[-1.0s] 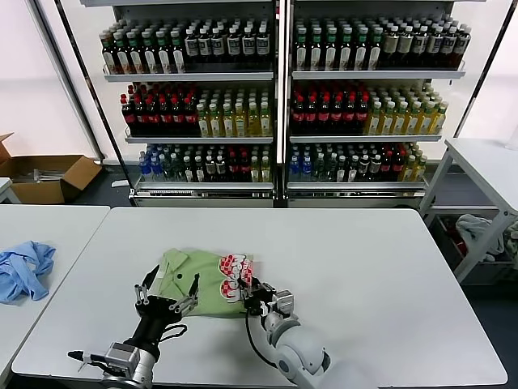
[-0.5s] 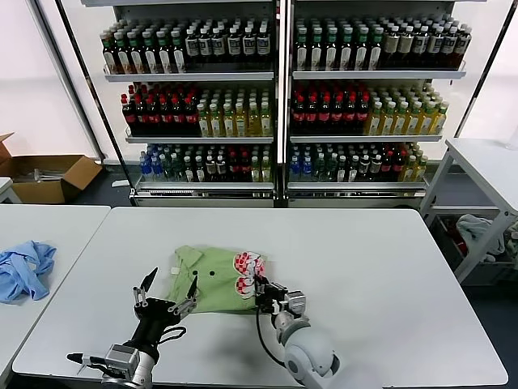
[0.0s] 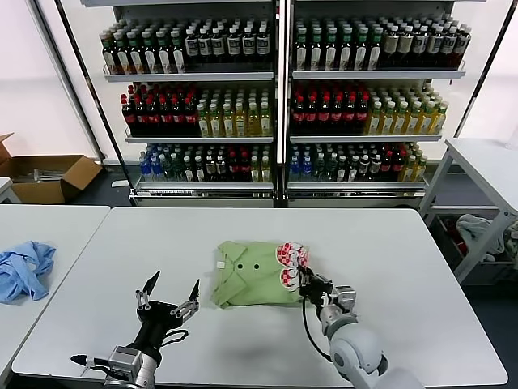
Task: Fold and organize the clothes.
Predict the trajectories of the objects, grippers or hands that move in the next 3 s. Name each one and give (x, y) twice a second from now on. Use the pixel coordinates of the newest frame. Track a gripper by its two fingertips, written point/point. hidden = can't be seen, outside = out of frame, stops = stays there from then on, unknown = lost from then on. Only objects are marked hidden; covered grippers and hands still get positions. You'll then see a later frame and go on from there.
robot's left gripper: (160, 272)/(198, 279) (165, 273)/(202, 281) (165, 284)/(203, 292) (157, 293)/(196, 300) (154, 298)/(193, 304) (153, 300)/(191, 305) (150, 300)/(188, 305)
robot's right gripper: (300, 269)/(297, 269) (338, 257)/(319, 259) (408, 282)/(370, 283) (436, 321)/(393, 321) (442, 331)/(398, 331) (447, 335)/(402, 334) (452, 339)/(406, 336)

